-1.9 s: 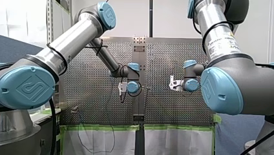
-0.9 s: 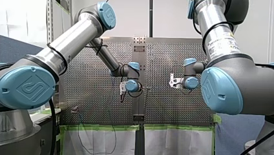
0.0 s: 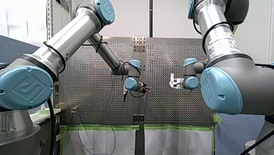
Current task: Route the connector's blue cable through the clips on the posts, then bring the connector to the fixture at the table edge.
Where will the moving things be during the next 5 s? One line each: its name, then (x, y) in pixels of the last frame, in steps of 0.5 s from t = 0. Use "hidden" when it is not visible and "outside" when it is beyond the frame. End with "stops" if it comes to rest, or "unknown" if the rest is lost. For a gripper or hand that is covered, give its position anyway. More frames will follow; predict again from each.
robot's left gripper: (145, 89) (146, 90) (148, 90) (150, 90) (150, 89) (150, 90) (148, 86) (147, 80) (143, 74) (137, 72) (129, 72)

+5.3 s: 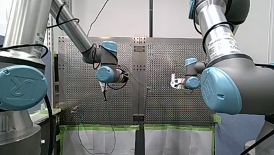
blue cable with connector: (112, 105) (112, 103) (114, 100) (118, 95) (121, 94) stops
robot's left gripper: (126, 77) (120, 87) (118, 90) (121, 87) stops
robot's right gripper: (182, 84) (184, 80) (187, 67) (193, 56) (203, 60) (206, 62) (208, 62) (209, 66) (205, 67) stops

